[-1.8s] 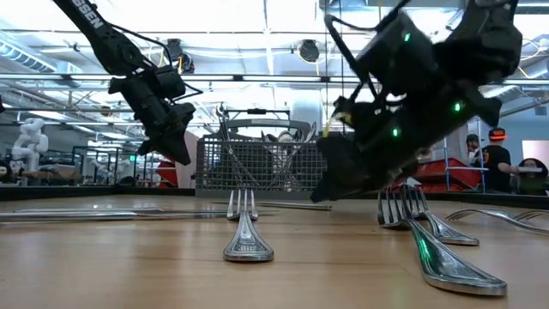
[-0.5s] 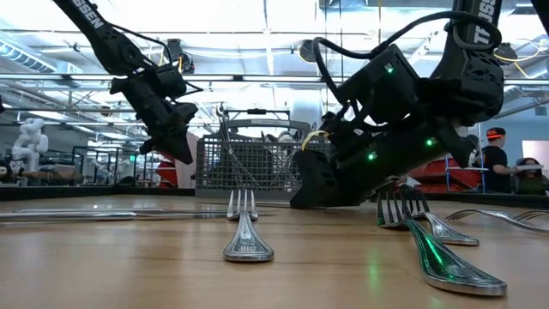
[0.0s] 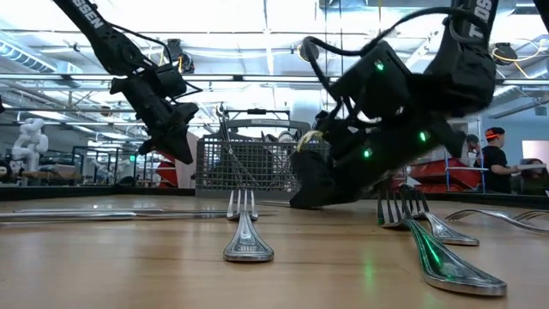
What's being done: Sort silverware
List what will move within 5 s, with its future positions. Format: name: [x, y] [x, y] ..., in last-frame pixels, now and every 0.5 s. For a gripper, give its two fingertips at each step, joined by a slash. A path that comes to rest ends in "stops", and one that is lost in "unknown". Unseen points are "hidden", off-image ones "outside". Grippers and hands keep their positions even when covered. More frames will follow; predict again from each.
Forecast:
silver table knife: [274, 204] [274, 185] [271, 124] [254, 93] [233, 98] [223, 120] [224, 129] [224, 137] [225, 142] stops
robot's left gripper: [188, 164]/[190, 162] [190, 163]/[192, 161] [190, 163]/[192, 161] [190, 163]/[192, 161] [189, 163]/[191, 162] [187, 165]/[189, 163] [182, 167]/[184, 166] [158, 173]/[159, 171] [131, 148]/[132, 146] [94, 142]/[94, 141] [46, 152]/[46, 152]
robot's right gripper: [308, 231]/[312, 230] [304, 186]/[307, 186] [294, 125]/[298, 126] [270, 80]/[274, 80] [236, 100]/[239, 100] [240, 123]/[240, 123] [235, 64]/[235, 64] [218, 86]/[218, 87] [207, 126]/[207, 132] [240, 132]/[238, 137] [236, 126]/[235, 131]

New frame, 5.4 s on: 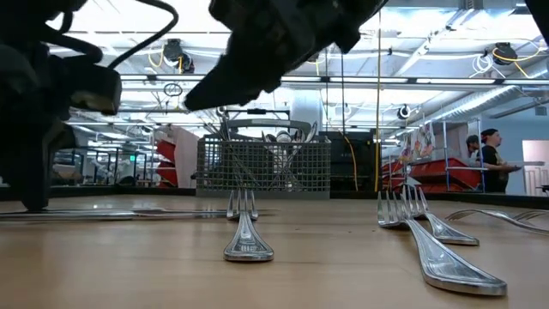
silver table knife: [149, 211] [195, 211] [223, 210] [232, 209] [235, 209] [237, 209] [243, 209] [250, 209] [258, 209] [263, 209] [266, 209]
silver fork: [435, 221] [435, 221] [435, 221] [435, 221] [435, 221] [435, 221] [435, 221] [435, 221] [435, 221] [435, 221] [429, 209]
robot's left gripper: [30, 209]/[30, 209] [88, 229]/[88, 229] [131, 231]/[131, 231] [142, 228]/[142, 228] [147, 227]/[147, 227] [152, 226]/[152, 226] [164, 222]/[164, 222] [177, 216]/[177, 216] [181, 224]/[181, 224] [188, 222]/[188, 222] [198, 217]/[198, 217]
robot's right gripper: [191, 98]/[189, 103] [194, 151]/[194, 156] [292, 165]/[289, 171] [308, 164]/[315, 181] [317, 183]/[328, 200] [324, 192]/[335, 207] [321, 201]/[336, 217] [312, 196]/[327, 210] [284, 210]/[284, 210] [315, 147]/[316, 147] [354, 173]/[366, 188]

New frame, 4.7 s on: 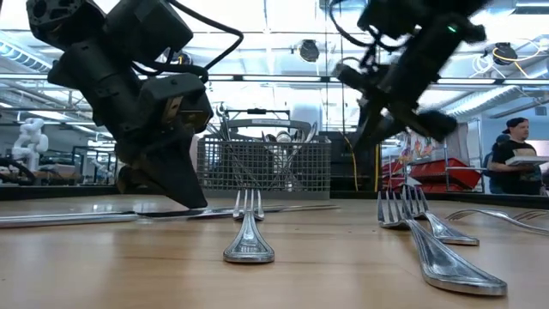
silver table knife: [264, 209] [267, 209] [272, 209] [271, 208] [269, 207] [267, 207] [273, 205] [287, 204] stops
silver fork: [435, 221] [425, 201] [449, 216] [456, 222] stops
robot's left gripper: [191, 221]/[191, 221] [201, 215]/[201, 215] [206, 214]/[206, 214] [207, 214]/[207, 214] [210, 212]/[210, 212] [212, 210]/[212, 210] [221, 209]/[222, 208] [248, 189]/[249, 188] [260, 176]/[264, 169] [260, 178]/[264, 174] [251, 161]/[252, 157]
robot's right gripper: [353, 151]/[355, 152] [353, 183]/[370, 202] [339, 193]/[355, 209] [338, 200]/[355, 215] [325, 211]/[337, 221] [323, 212]/[323, 212] [308, 198]/[308, 198] [306, 192]/[306, 192] [306, 167]/[306, 167] [343, 109]/[343, 109] [345, 107]/[356, 114]

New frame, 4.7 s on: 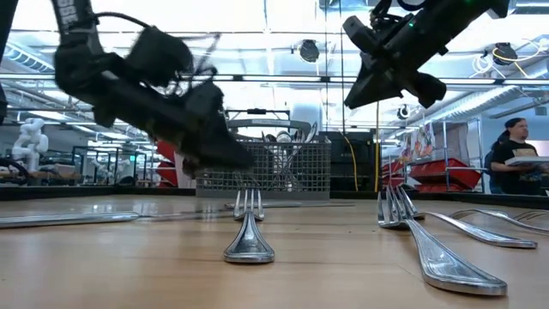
silver table knife: [287, 204] [287, 204] [287, 204] [287, 204] [287, 204] [287, 204] [287, 204] [287, 205] [287, 205] [287, 206] [269, 205]
robot's left gripper: [251, 168]/[254, 162] [247, 170]/[247, 167] [248, 180]/[249, 177] [257, 162]/[262, 153] [268, 149]/[272, 139] [251, 188]/[261, 183] [251, 206]/[268, 207] [261, 237]/[270, 242] [270, 231]/[270, 231] [257, 225]/[262, 228] [236, 184]/[245, 182]
robot's right gripper: [346, 104]/[349, 106] [345, 107]/[358, 117] [346, 108]/[360, 118] [347, 106]/[361, 116] [387, 125]/[402, 135] [403, 146]/[418, 157] [403, 145]/[418, 156] [403, 144]/[417, 155] [394, 134]/[408, 146] stops

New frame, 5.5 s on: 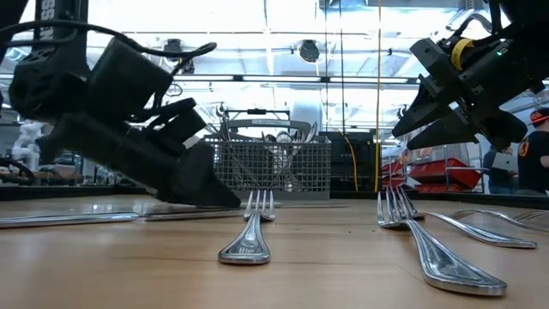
silver table knife: [268, 205] [256, 206] [254, 205] [254, 198] [259, 192] [265, 180] [264, 151] [262, 117] [266, 92] [269, 84] [270, 76]
robot's left gripper: [217, 224]/[229, 227] [216, 238]/[221, 241] [220, 224]/[224, 226] [224, 203]/[227, 205] [229, 190]/[232, 192] [232, 173]/[234, 175] [234, 147]/[237, 148] [244, 106]/[248, 105] [251, 91]/[255, 90] [252, 85]/[257, 84] [253, 83]/[258, 82]
robot's right gripper: [394, 134]/[407, 145] [393, 132]/[406, 143] [380, 131]/[390, 140] [348, 124]/[357, 132] [309, 124]/[311, 128] [281, 146]/[278, 147] [302, 129]/[306, 136] [336, 88]/[341, 103] [305, 80]/[311, 95] [278, 75]/[284, 89] [277, 63]/[277, 63]

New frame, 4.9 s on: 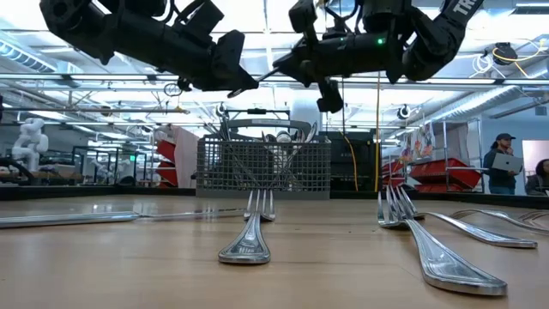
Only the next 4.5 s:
silver table knife: [269, 74] [270, 82] [253, 78] [256, 93] [256, 123] [250, 149] [233, 148] stops
robot's left gripper: [253, 84]/[257, 83] [241, 89]/[254, 88] [217, 123]/[231, 125] [199, 74]/[208, 64] [197, 72]/[206, 63] [194, 65]/[202, 56] [177, 116]/[172, 100] [32, 49]/outside outside [89, 156]/[86, 150]
robot's right gripper: [275, 66]/[275, 67] [270, 57]/[270, 57] [251, 67]/[251, 67] [259, 85]/[259, 85] [238, 101]/[238, 101] [237, 118]/[242, 120] [265, 11]/[270, 20] outside [320, 11]/[318, 27] [296, 41]/[296, 57]

